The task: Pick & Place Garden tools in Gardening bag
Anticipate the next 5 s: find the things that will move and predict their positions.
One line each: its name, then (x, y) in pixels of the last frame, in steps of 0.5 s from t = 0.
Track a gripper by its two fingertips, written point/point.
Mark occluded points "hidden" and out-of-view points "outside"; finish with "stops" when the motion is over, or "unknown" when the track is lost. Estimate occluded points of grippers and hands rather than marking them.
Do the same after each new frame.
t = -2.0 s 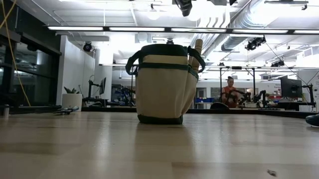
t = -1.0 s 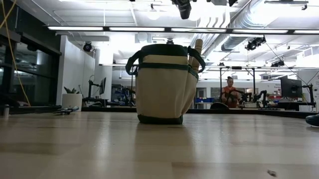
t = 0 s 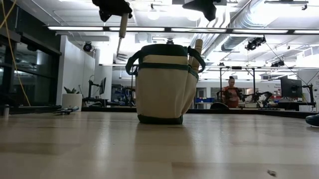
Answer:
wooden-handled hand rake: (123, 36) (130, 47) (133, 45) (137, 43) (140, 49) (147, 51) (145, 56) (143, 56) (143, 54) (144, 56) (143, 65)
robot's left gripper: (131, 16)/(131, 13) (141, 28)/(141, 25) (140, 21)/(140, 19) (147, 21)/(147, 18) (150, 27)/(150, 24) (155, 28)/(155, 26) (154, 35)/(154, 33) (154, 33)/(153, 30) (150, 38)/(150, 35) (155, 30)/(155, 28) (153, 45)/(152, 43)
robot's right gripper: outside/(182, 7) (183, 3)/(185, 15) (185, 7)/(187, 19) (185, 7)/(187, 19) (185, 7)/(187, 19) (185, 7)/(187, 19) (185, 8)/(187, 20) (185, 8)/(187, 20) (185, 8)/(187, 20) (176, 14)/(179, 26) (177, 18)/(180, 30)

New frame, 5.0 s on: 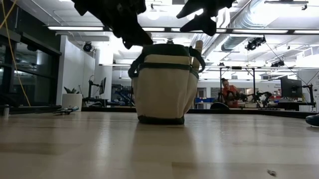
beige and green gardening bag: (165, 83) (160, 83) (159, 83) (157, 83) (155, 83) stops
wooden-handled hand rake: (143, 65) (139, 65) (135, 66) (131, 66) (127, 67) (123, 67) (123, 67) (123, 67) (124, 68) (125, 69) (124, 70)
robot's left gripper: (153, 45)/(152, 43) (148, 43)/(147, 41) (144, 44)/(143, 42) (144, 44)/(143, 42) (140, 42)/(139, 37) (132, 42)/(131, 36) (115, 32)/(115, 32) (110, 43)/(110, 43) (117, 46)/(117, 46) (116, 24)/(116, 24) (121, 37)/(121, 37)
robot's right gripper: (177, 18)/(180, 30) (177, 19)/(180, 31) (174, 17)/(176, 31) (167, 31)/(169, 43) (163, 37)/(166, 49) stops

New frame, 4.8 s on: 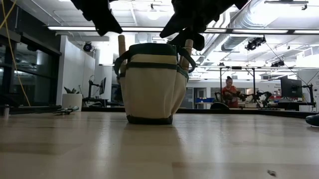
dark green pruning shears: (316, 120) (316, 120) (316, 120) (316, 120) (316, 120) (316, 120) (316, 120) (316, 120) (316, 120) (311, 111) (306, 100)
robot's left gripper: (121, 31)/(121, 31) (123, 35)/(123, 35) (120, 38)/(120, 38) (124, 45)/(124, 45) (123, 32)/(123, 32) (119, 26)/(119, 26) (117, 27)/(117, 27) (115, 29)/(115, 29) (113, 30)/(113, 30) (108, 15)/(108, 15) (109, 7)/(109, 7)
robot's right gripper: (161, 37)/(166, 48) (161, 37)/(166, 48) (161, 37)/(166, 48) (161, 33)/(165, 45) (166, 11)/(170, 24) (212, 25)/(220, 38) (286, 56)/(301, 56) outside outside outside outside

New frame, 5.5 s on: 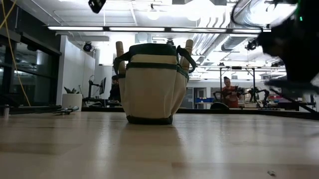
dark green pruning shears: (300, 88) (290, 52) (281, 16) (274, 0) (203, 2) (175, 3) (176, 2) (176, 1) (178, 1) hidden hidden
robot's left gripper: outside outside outside outside (206, 0)/outside (214, 1)/outside outside outside outside outside outside
robot's right gripper: (293, 92)/(296, 93) (270, 41)/(272, 42) (252, 8)/(253, 10) outside outside outside outside outside outside outside outside

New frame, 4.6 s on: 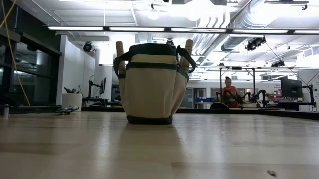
dark green pruning shears: hidden hidden (206, 1) (195, 0) (181, 1) (211, 0) hidden (153, 6) (163, 19) (164, 26) (161, 26)

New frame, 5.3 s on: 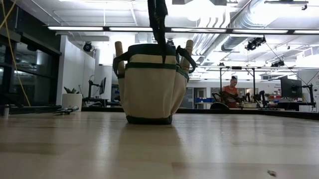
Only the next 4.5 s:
dark green pruning shears: (159, 22) (152, 24) (150, 25) (149, 29) (154, 36) (157, 40) (155, 42) (152, 57) (151, 57) (150, 61)
robot's left gripper: outside outside outside outside outside (146, 0)/(146, 0) (141, 9)/(141, 9) (137, 18)/(137, 18) (136, 20)/(136, 20) (133, 23)/(138, 17)

